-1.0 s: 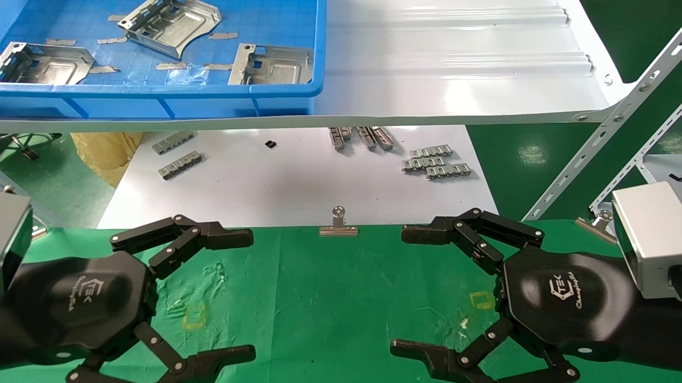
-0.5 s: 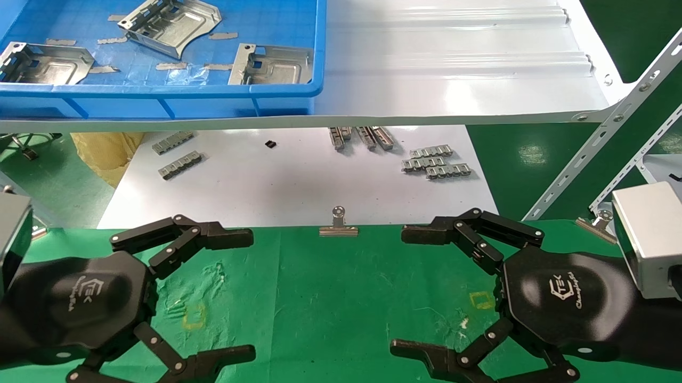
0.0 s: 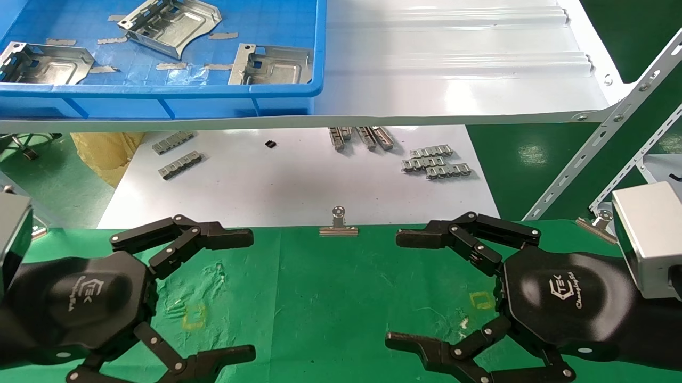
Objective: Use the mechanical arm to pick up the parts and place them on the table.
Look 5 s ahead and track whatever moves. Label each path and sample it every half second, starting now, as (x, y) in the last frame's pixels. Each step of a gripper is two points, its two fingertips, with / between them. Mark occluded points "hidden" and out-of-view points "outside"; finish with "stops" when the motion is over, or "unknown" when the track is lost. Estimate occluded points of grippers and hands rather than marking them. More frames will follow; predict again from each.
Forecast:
stamped metal bracket: (172, 24) (172, 24) (172, 24) (172, 24) (172, 24) (172, 24) (173, 24) (175, 21) (191, 35) (225, 72) (229, 134)
robot's left gripper: (241, 348)/(240, 252) (241, 348)/(240, 252) (241, 347)/(240, 252) (253, 188)/(237, 120) outside (169, 12)/outside (160, 17)/(124, 0) (158, 11)/(139, 3) outside (219, 22)/(215, 16) (225, 142)/(223, 133)
robot's right gripper: (393, 345)/(399, 240) (383, 324)/(388, 253) (378, 298)/(380, 274) (378, 288)/(378, 282) (378, 288)/(378, 283) (378, 292)/(379, 279) (380, 313)/(384, 261) (390, 338)/(395, 244) (396, 350)/(401, 237) stops

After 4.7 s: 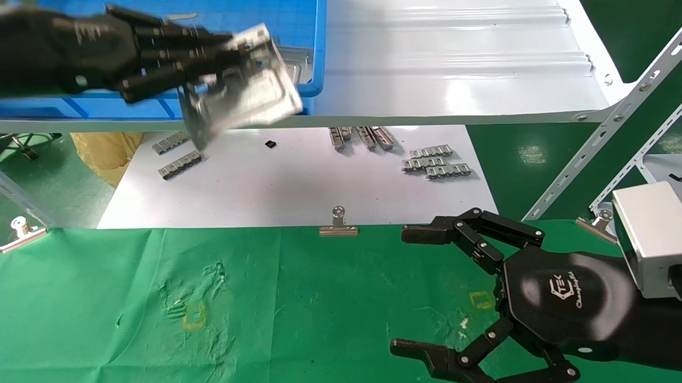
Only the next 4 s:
stamped metal bracket: (239, 86) (222, 166) (206, 247) (193, 311) stops
robot's left gripper: (227, 70)/(224, 62) (219, 187)/(218, 178) (199, 273)/(199, 265) (198, 285)/(199, 277) (198, 288)/(198, 270) (198, 297)/(195, 261) (216, 293)/(210, 244) (232, 288)/(223, 231) (240, 298)/(232, 230)

